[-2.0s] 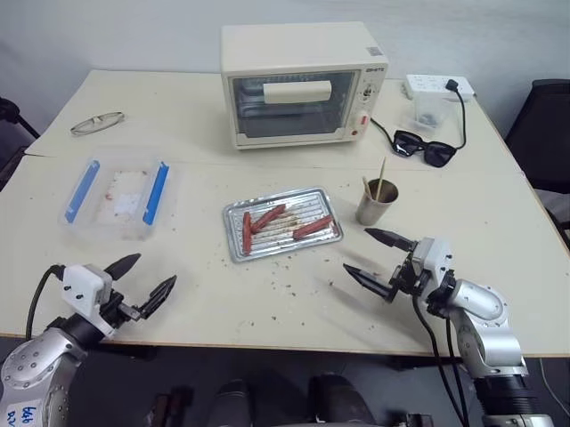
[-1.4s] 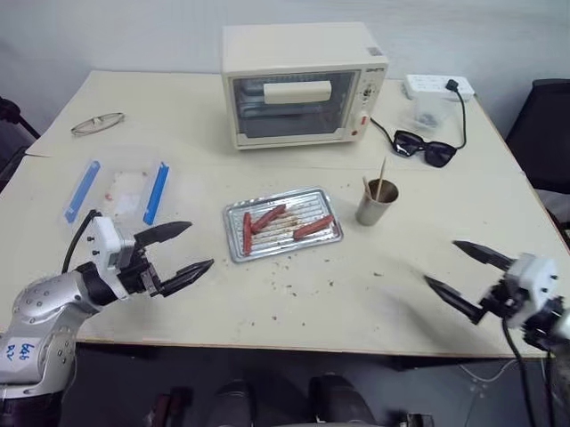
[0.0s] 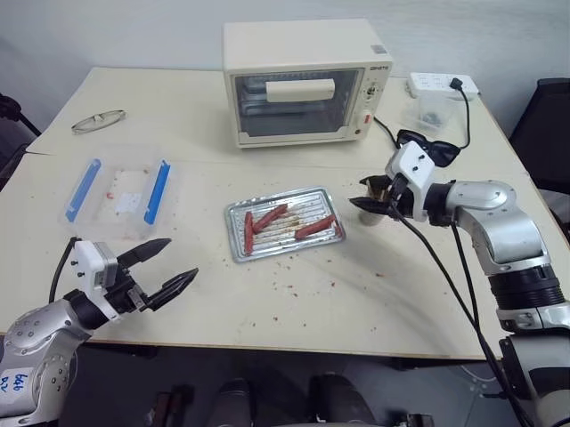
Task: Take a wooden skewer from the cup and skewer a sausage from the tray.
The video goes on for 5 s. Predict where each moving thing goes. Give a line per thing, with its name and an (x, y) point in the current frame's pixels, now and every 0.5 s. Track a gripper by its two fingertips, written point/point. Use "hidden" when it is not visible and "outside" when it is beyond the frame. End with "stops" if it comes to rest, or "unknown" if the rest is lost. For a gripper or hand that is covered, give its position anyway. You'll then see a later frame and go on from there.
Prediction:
left gripper: (172, 239)/(199, 268) (174, 237)/(201, 266) (177, 236)/(204, 265) (178, 234)/(206, 262) stops
right gripper: (359, 181)/(348, 200) (362, 180)/(355, 194) (368, 173)/(361, 192) (371, 182)/(365, 202) (367, 188)/(360, 207) (370, 182)/(362, 200) (363, 181)/(362, 191) (367, 184)/(364, 197) (372, 187)/(366, 205) (374, 182)/(365, 206) (365, 189)/(363, 193)

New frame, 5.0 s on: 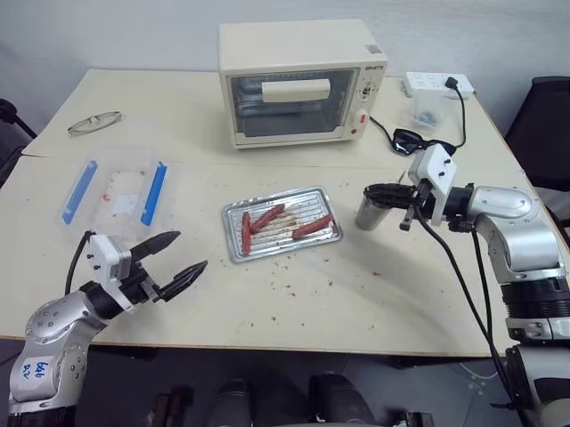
wooden skewer: (385, 192) (380, 142) (321, 108) (318, 108) (308, 108) (239, 156) (167, 238) (168, 235) (173, 238) stops
red sausage: (312, 227) (313, 227) (313, 227) (313, 227) (314, 227) (314, 228) (311, 227) (308, 227) (305, 225) (303, 220) (302, 219)
metal tray: (281, 224) (283, 224) (283, 224) (283, 224) (283, 224) (284, 225) (281, 224) (277, 224) (274, 223) (271, 219) (270, 218)
left gripper: (181, 232)/(208, 261) (191, 222)/(217, 251) (273, 136)/(297, 166) (287, 114)/(303, 135) (284, 129)/(289, 133) (220, 171)/(224, 175) (154, 246)/(158, 248) (154, 243)/(159, 245) (160, 246)/(165, 249) stops
right gripper: (365, 189)/(363, 193) (384, 117)/(381, 123) (351, 55)/(346, 60) (346, 66)/(341, 70) (354, 72)/(350, 79) (378, 151)/(376, 175) (375, 237)/(373, 280) (303, 198)/(303, 237) (295, 212)/(297, 245) (292, 213)/(293, 240) (292, 211)/(293, 234)

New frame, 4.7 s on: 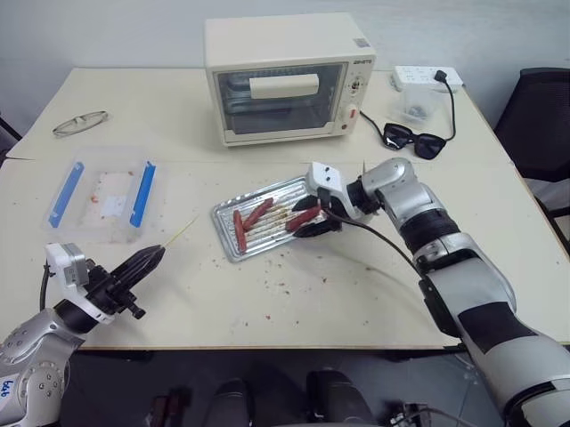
wooden skewer: (175, 238) (177, 236) (179, 235) (204, 235) (245, 234) (251, 235) (260, 233) (271, 228) (277, 228) (272, 230) (236, 227)
red sausage: (304, 218) (301, 220) (299, 222) (299, 223) (302, 222) (295, 224) (291, 223) (294, 223) (298, 224) (293, 226) (258, 217)
left gripper: (161, 246)/(166, 249) (163, 244)/(167, 248) (164, 243)/(169, 247) (182, 243)/(186, 247) (211, 242)/(213, 247) (222, 240)/(224, 246) (231, 237)/(234, 242) (241, 231)/(243, 237) (248, 230)/(250, 236) (243, 232)/(245, 238) (208, 235)/(211, 240)
right gripper: (292, 209)/(293, 235) (292, 213)/(293, 234) (291, 216)/(292, 233) (293, 218)/(294, 230) (296, 218)/(297, 228) (287, 221)/(289, 231) (284, 220)/(286, 230) (287, 219)/(290, 229) (291, 221)/(294, 231) (284, 216)/(295, 247) (301, 202)/(314, 256)

